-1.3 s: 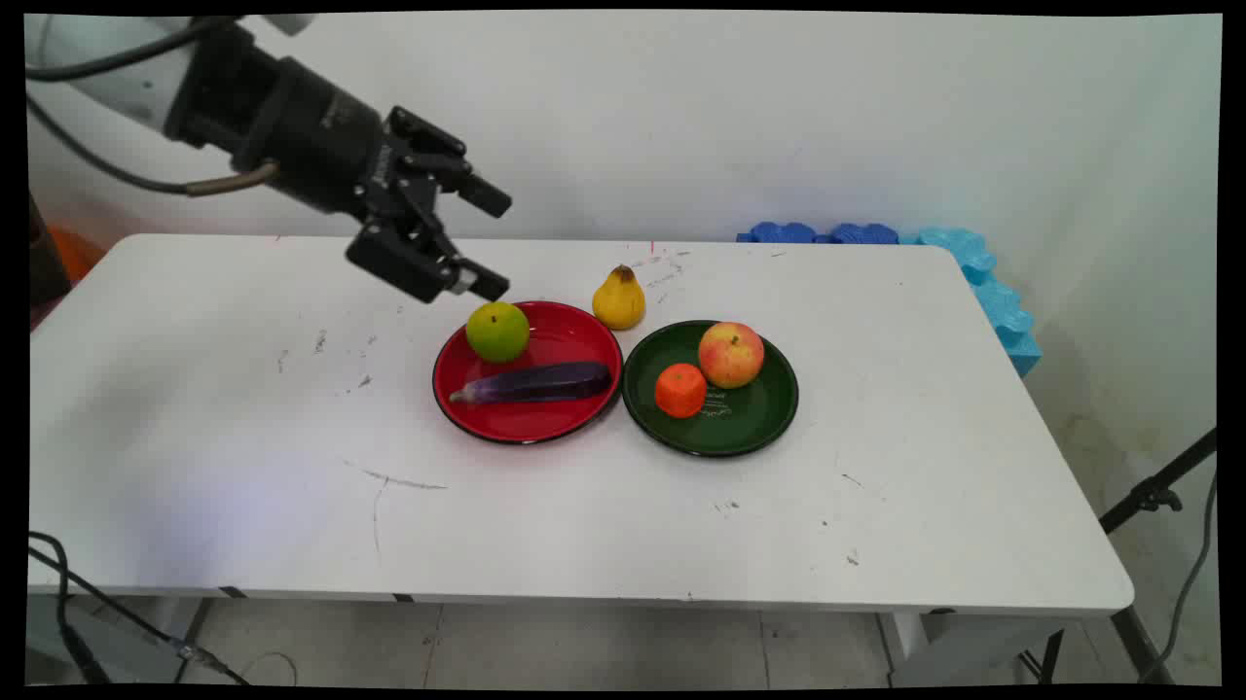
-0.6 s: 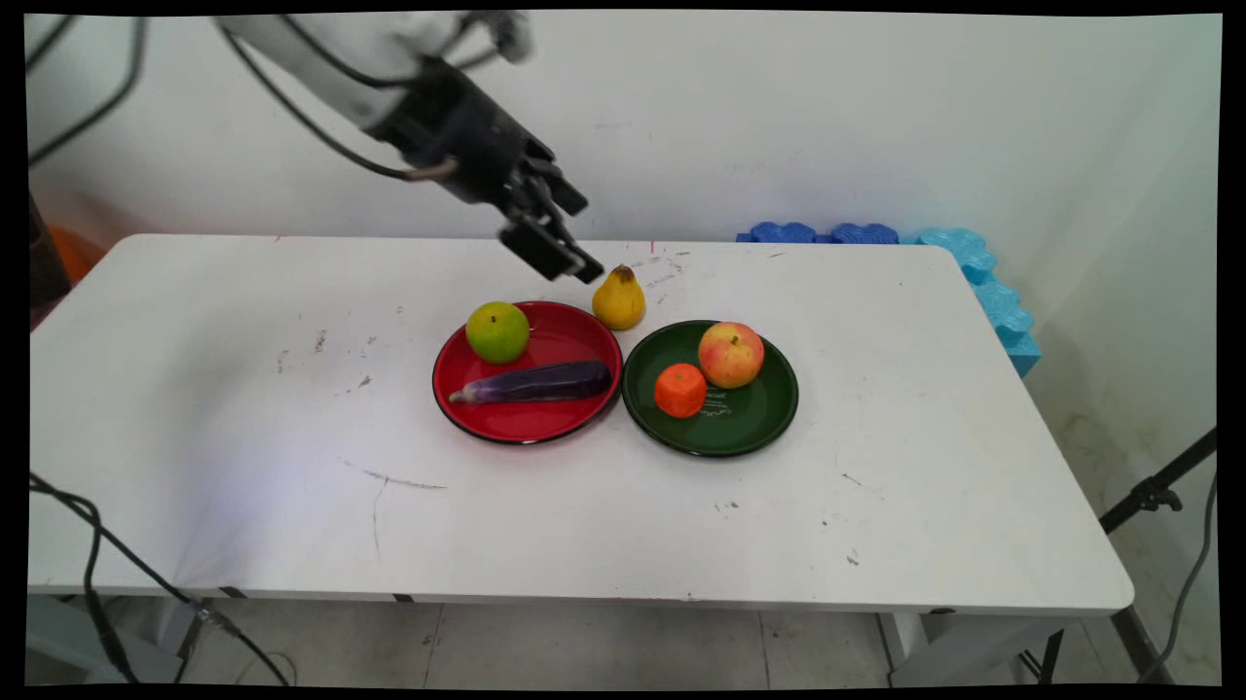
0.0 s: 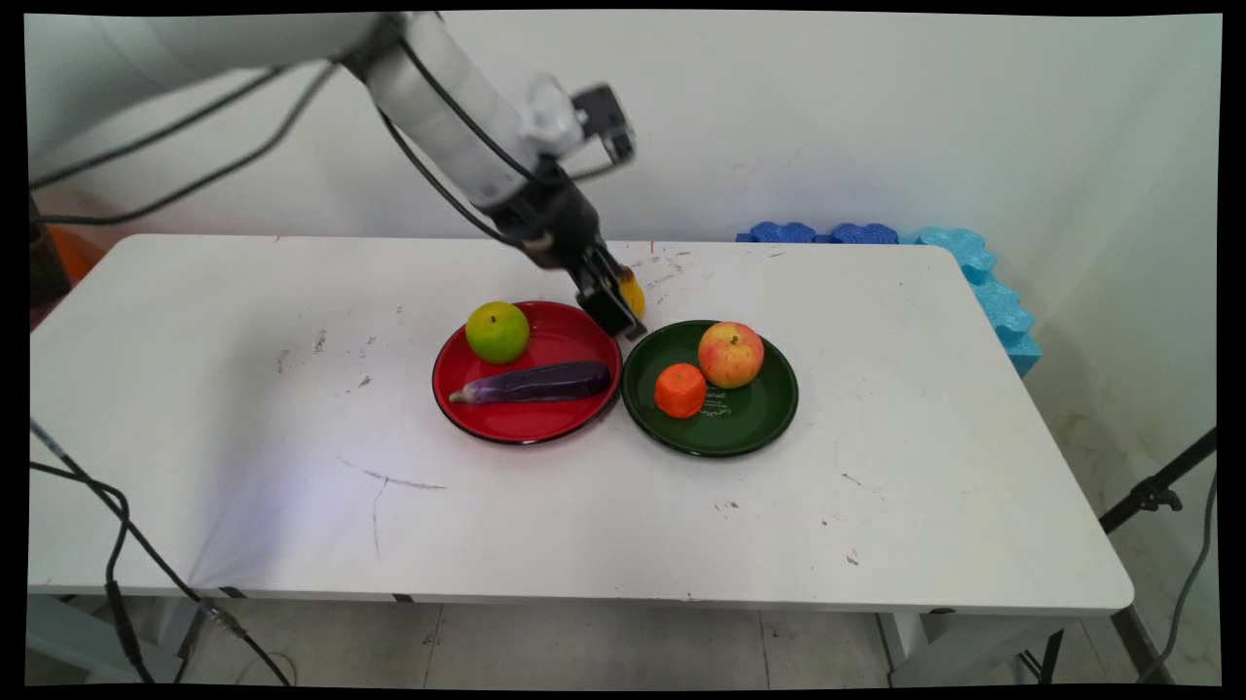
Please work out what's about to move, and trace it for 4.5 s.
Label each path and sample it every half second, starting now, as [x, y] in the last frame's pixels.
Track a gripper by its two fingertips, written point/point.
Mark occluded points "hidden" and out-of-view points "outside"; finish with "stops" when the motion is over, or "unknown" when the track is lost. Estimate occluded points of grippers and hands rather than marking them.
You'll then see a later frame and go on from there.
small orange fruit: [679, 391] [679, 391] [679, 391] [680, 391] [683, 390] [685, 375] [682, 364] [645, 404] [622, 454] [619, 478]
black robot gripper: [639, 332]/[627, 278] [658, 358]/[645, 307] [677, 383]/[664, 336] [695, 406]/[682, 364] [696, 401]/[687, 372] [697, 386]/[689, 357] [688, 376]/[688, 346] [638, 419]/[656, 389] [617, 470]/[631, 435] [617, 496]/[629, 459]

